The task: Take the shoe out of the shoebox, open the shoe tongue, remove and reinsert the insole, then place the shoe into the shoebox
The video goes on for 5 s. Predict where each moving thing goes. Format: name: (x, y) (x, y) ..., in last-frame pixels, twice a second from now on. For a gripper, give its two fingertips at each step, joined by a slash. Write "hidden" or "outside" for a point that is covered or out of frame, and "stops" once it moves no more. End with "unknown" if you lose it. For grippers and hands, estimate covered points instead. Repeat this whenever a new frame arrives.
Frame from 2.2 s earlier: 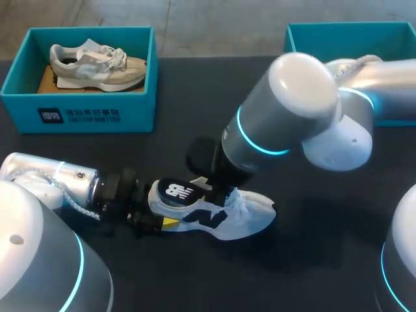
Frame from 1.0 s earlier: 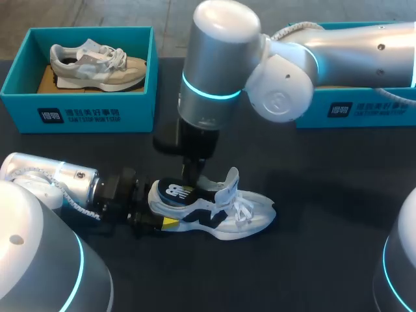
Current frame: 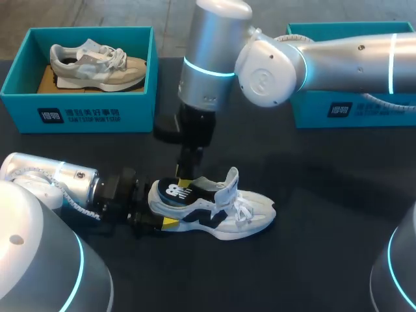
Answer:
black insole: (206, 203) (206, 203) (206, 203) (206, 203) (206, 203) (205, 205) (206, 203) (202, 193) (199, 183) (196, 175) (195, 167)
robot's right gripper: (182, 186)/(181, 178) (182, 188)/(180, 181) (180, 192)/(178, 186) (181, 197)/(179, 191) (182, 197)/(180, 192) (180, 197)/(179, 195) (181, 195)/(180, 194) (178, 183)/(178, 182) (174, 168)/(174, 167) (175, 144)/(175, 143) (176, 142)/(175, 141)

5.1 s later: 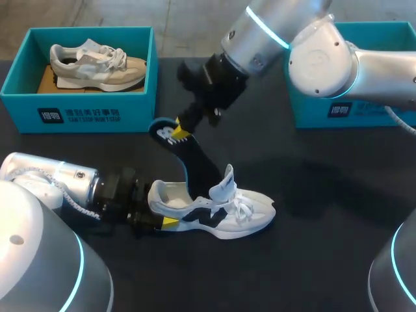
black insole: (195, 166) (194, 113) (211, 88) (222, 72) (230, 62) (251, 62) (267, 66) (283, 69) (294, 82) (302, 98) (308, 102)
robot's right gripper: (174, 136)/(174, 135) (173, 88)/(173, 87) (198, 55)/(198, 54) (212, 50)/(212, 49) (220, 18)/(220, 17) (246, 24)/(246, 23) (250, 9)/(250, 9) (279, 21)/(279, 21) (298, 39)/(298, 38) (306, 49)/(306, 48) (309, 56)/(309, 56)

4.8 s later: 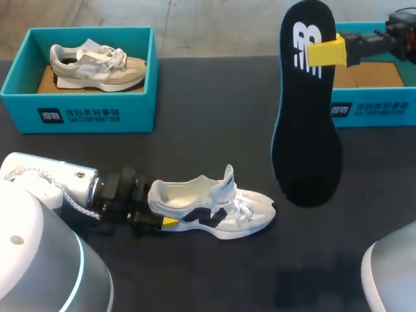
black insole: (307, 107) (308, 94) (301, 97) (292, 114) (286, 127) (286, 132) (285, 136) stops
robot's left gripper: (181, 196)/(177, 221) (181, 196)/(177, 221) (181, 196)/(177, 221) (181, 196)/(177, 221) (181, 196)/(177, 221) (181, 196)/(177, 221) (182, 190)/(176, 219) (172, 188)/(165, 216) (152, 188)/(145, 215) (138, 177)/(128, 206) (144, 169)/(130, 197)
robot's right gripper: (307, 57)/(307, 56) (308, 47)/(307, 47) (299, 43)/(299, 43) (293, 70)/(293, 70) (286, 85)/(286, 85) (287, 92)/(287, 91) stops

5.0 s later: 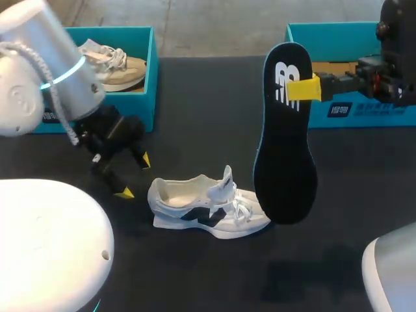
white sneaker with black logo: (210, 206) (210, 206) (210, 206) (210, 206) (210, 206) (210, 206) (210, 206) (210, 206) (208, 198) (205, 190) (197, 183)
robot's left gripper: (144, 169)/(130, 197) (154, 161)/(142, 189) (165, 153)/(152, 181) (190, 151)/(177, 180) (204, 161)/(195, 189) (208, 175)/(202, 203) (208, 175)/(203, 197) (211, 182)/(207, 194) (211, 186)/(211, 187) (206, 175)/(205, 176) (199, 168)/(197, 169)

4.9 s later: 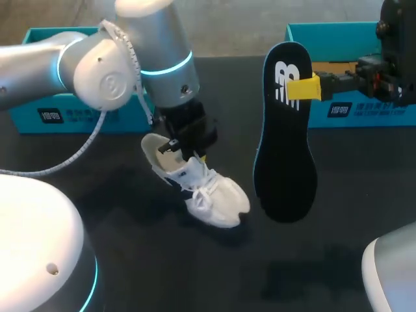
white sneaker with black logo: (196, 182) (200, 187) (204, 192) (208, 197) (212, 201) (214, 202) (214, 201) (214, 201) (215, 204) (217, 208) (219, 212)
robot's left gripper: (198, 167)/(197, 168) (206, 173)/(204, 173) (212, 185)/(211, 185) (216, 188)/(215, 188) (221, 193)/(220, 193) (234, 193)/(223, 192) (246, 188)/(211, 187) (238, 192)/(220, 191) (230, 189)/(228, 189) (228, 195)/(226, 195) (222, 203)/(220, 203)

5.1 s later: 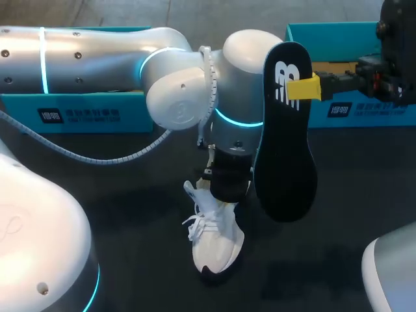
white sneaker with black logo: (219, 213) (217, 212) (215, 213) (211, 217) (206, 222) (204, 225) (207, 226) (211, 227) stops
black insole: (286, 135) (286, 135) (288, 134) (292, 133) (297, 132) stops
robot's left gripper: (222, 203)/(220, 203) (221, 204)/(219, 204) (217, 201)/(215, 201) (212, 209)/(210, 209) (209, 212)/(207, 212) (207, 210)/(205, 210) (213, 212)/(211, 212) (228, 211)/(208, 209) (249, 180)/(212, 188) (243, 143)/(210, 162) (223, 121)/(196, 146)
robot's right gripper: (287, 91)/(287, 91) (287, 91)/(287, 91) (289, 92)/(289, 91) (301, 90)/(300, 89) stops

